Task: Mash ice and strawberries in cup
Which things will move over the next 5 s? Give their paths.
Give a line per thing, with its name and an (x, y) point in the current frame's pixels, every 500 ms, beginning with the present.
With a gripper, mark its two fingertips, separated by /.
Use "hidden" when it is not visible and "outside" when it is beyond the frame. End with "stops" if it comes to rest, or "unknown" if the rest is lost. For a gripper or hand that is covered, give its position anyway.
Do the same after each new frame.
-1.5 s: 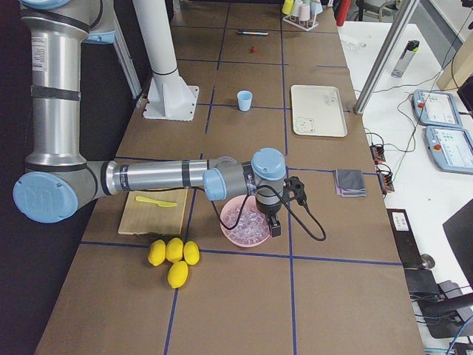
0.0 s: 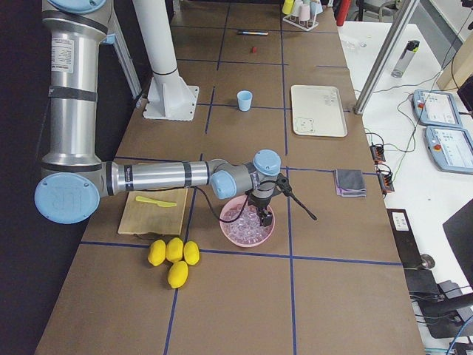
clear ice cube: (260, 220) (260, 220) (260, 220) (263, 213) (266, 205) (270, 191) (272, 166) (268, 135) (257, 117) (250, 105) (247, 101)
robot's right gripper: (251, 205)/(262, 224) (248, 207)/(259, 226) (249, 211)/(255, 223) (251, 214)/(253, 219) (257, 206)/(260, 211) (266, 181)/(268, 186) (271, 154)/(272, 159) (265, 129)/(266, 133) (252, 106)/(252, 109) (243, 94)/(243, 97) (244, 90)/(244, 93)

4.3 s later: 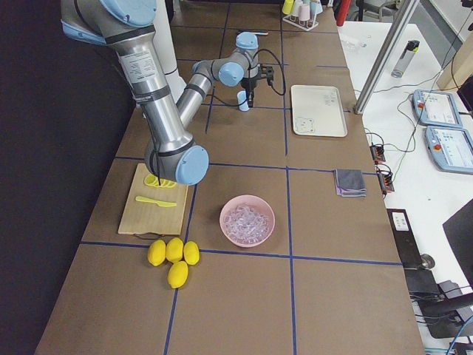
clear ice cube: (251, 106) (248, 102) (245, 98) (243, 95) hidden hidden hidden hidden hidden hidden hidden
robot's right gripper: (245, 97)/(245, 101) (243, 91)/(243, 93) (245, 91)/(245, 93) (243, 88)/(243, 96) (244, 86)/(243, 97) (249, 88)/(248, 99) (256, 105)/(257, 117) (264, 136)/(270, 152) (252, 174)/(260, 193) (248, 198)/(254, 218) (248, 211)/(253, 232)

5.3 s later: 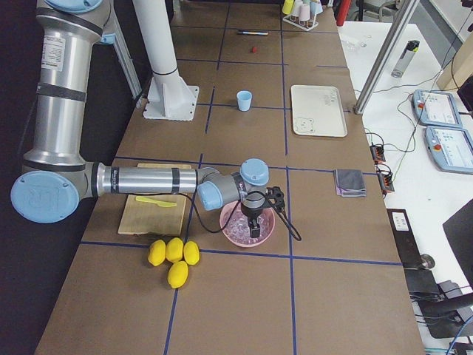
clear ice cube: (255, 231) (255, 231) (255, 230) (262, 204) (269, 178) (271, 153) (263, 130) (254, 107) (247, 90) (244, 92) hidden
robot's right gripper: (248, 215)/(253, 236) (248, 218)/(252, 237) (250, 222)/(252, 230) (257, 210)/(259, 216) (267, 178)/(269, 184) (271, 145)/(272, 151) (263, 115)/(263, 120) (254, 91)/(254, 95) (247, 86)/(247, 90) (245, 90)/(244, 93) (244, 87)/(242, 96)

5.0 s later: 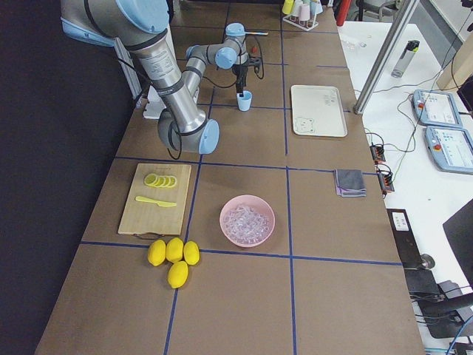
clear ice cube: (245, 227) (245, 227) (245, 227) (245, 227) (245, 227) (245, 227) (245, 227) (245, 227) (245, 227) (245, 227) (249, 213)
robot's right gripper: (244, 87)/(242, 96) (247, 85)/(245, 96) (256, 97)/(256, 110) (265, 126)/(269, 141) (259, 163)/(267, 181) (252, 191)/(260, 211) (244, 205)/(251, 226) (243, 211)/(248, 232) (241, 209)/(246, 229) (240, 212)/(244, 228) (240, 218)/(241, 223)

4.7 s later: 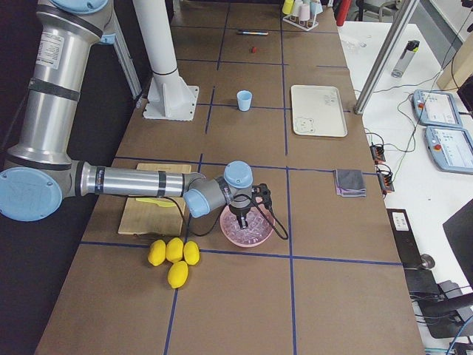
clear ice cube: (245, 227) (253, 201) (262, 174) (267, 148) (259, 121) (252, 100) (248, 92) (245, 92) hidden hidden hidden
robot's right gripper: (240, 217)/(242, 225) (244, 212)/(245, 217) (260, 175)/(261, 179) (267, 137)/(268, 142) (259, 112)/(260, 115) (253, 95)/(253, 98) (247, 88)/(247, 91) (245, 90)/(245, 92) (245, 87)/(243, 95) (245, 84)/(243, 95) (258, 83)/(255, 95)

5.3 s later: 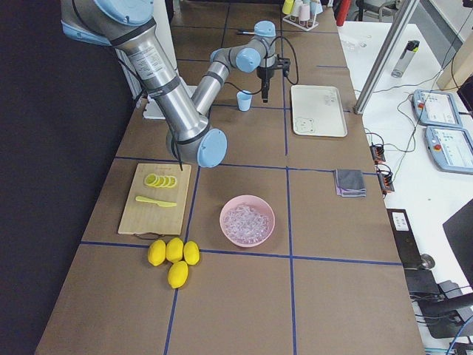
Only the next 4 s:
robot's left gripper: (260, 0)/(257, 6) outside/(262, 5) outside/(264, 4) outside/(265, 4) (269, 2)/(265, 7) (265, 19)/(262, 25) (261, 36)/(259, 42) (257, 47)/(255, 53) (256, 49)/(254, 56)
robot's right gripper: (271, 93)/(270, 106) (285, 123)/(290, 139) (278, 173)/(287, 193) (249, 221)/(256, 246) (240, 228)/(244, 255) stops

